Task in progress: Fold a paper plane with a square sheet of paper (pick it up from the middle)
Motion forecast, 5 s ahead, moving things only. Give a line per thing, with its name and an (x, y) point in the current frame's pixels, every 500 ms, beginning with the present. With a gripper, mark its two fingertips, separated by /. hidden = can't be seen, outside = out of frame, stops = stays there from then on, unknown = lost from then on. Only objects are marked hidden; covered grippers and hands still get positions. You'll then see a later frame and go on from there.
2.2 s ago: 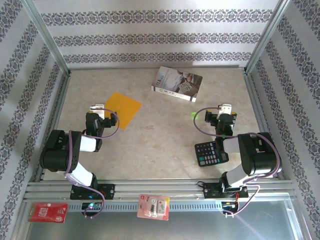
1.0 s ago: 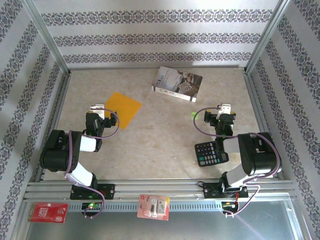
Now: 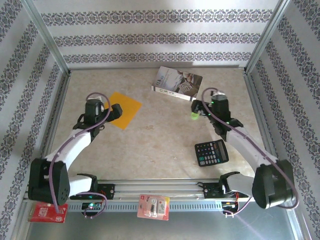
orange square paper sheet: (120, 110) (120, 110) (135, 121) (147, 129) (149, 130) (150, 131) stops
robot's left gripper: (103, 114)/(118, 108) (113, 109)/(128, 109) (121, 121)/(136, 122) (136, 122)/(152, 127) (143, 121)/(155, 130) (144, 123)/(157, 133) (145, 125)/(157, 134) (145, 125)/(157, 134) (146, 125)/(157, 134) (146, 126)/(158, 134) (144, 127)/(157, 137)
robot's right gripper: (197, 103)/(213, 107) (177, 111)/(193, 110) (183, 113)/(200, 113) (187, 114)/(202, 117) (192, 113)/(207, 116) stops

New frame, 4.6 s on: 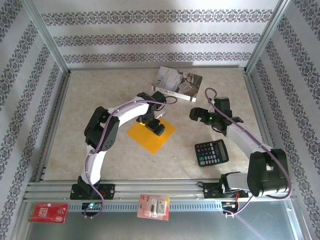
orange square paper sheet: (151, 133) (151, 133) (151, 132) (155, 133) (161, 131) (163, 130) (158, 134) (158, 136) (159, 136) (158, 136) (156, 136)
robot's left gripper: (145, 125)/(157, 134) (144, 128)/(157, 138) (145, 128)/(157, 137) (148, 130)/(157, 136) (166, 132)/(168, 132) (160, 133)/(162, 131) (154, 137)/(157, 136) (154, 137)/(158, 136) (153, 137)/(160, 136) (150, 137)/(159, 136) (150, 136)/(155, 136)
robot's right gripper: (192, 114)/(207, 118) (192, 114)/(206, 118) (192, 114)/(206, 118) (192, 114)/(206, 118) (193, 113)/(207, 118) (182, 117)/(195, 120) (167, 124)/(172, 126) (162, 124)/(166, 126) (162, 125)/(165, 126) (162, 125)/(165, 126) (161, 122)/(165, 124)

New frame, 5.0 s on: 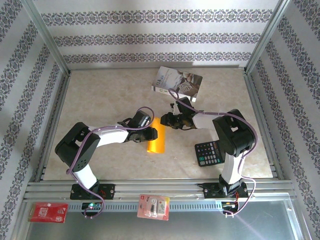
robot's right gripper: (161, 122)/(165, 124) (166, 119)/(170, 121) (168, 119)/(173, 120) (170, 118)/(175, 120) (171, 118)/(176, 120) (171, 118)/(176, 120) (171, 118)/(176, 120) (171, 118)/(176, 120) (172, 119)/(174, 120) stops

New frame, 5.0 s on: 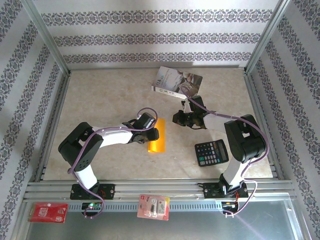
robot's right gripper: (173, 120)/(173, 120) (172, 120)/(172, 120) (171, 121)/(171, 121) (167, 124)/(167, 124) (163, 128)/(163, 128) (163, 130)/(163, 130) (163, 131)/(163, 131) (162, 132)/(162, 132) (162, 132)/(162, 132) (162, 133)/(162, 133) (162, 135)/(162, 135)

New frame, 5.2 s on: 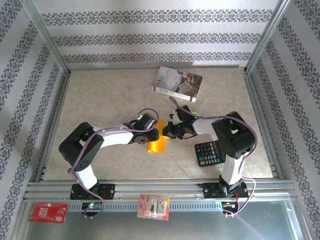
robot's left gripper: (149, 137)/(156, 137) (149, 137)/(158, 136) (146, 133)/(155, 133) (155, 133)/(159, 133) (153, 135)/(156, 135) (153, 136)/(157, 135) (153, 141)/(156, 140) (151, 143)/(155, 142) (149, 146)/(152, 145) (149, 149)/(152, 148) (151, 132)/(154, 131)

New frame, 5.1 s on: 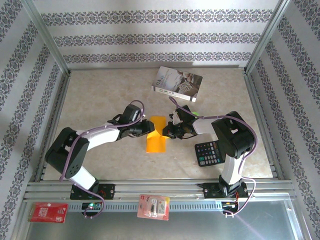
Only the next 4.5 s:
robot's left gripper: (151, 130)/(154, 129) (151, 130)/(154, 129) (151, 127)/(154, 126) (150, 123)/(154, 121) (151, 120)/(155, 118) (151, 119)/(155, 117) (151, 131)/(155, 129) (149, 137)/(152, 136) (148, 143)/(152, 142) (148, 144)/(151, 143)

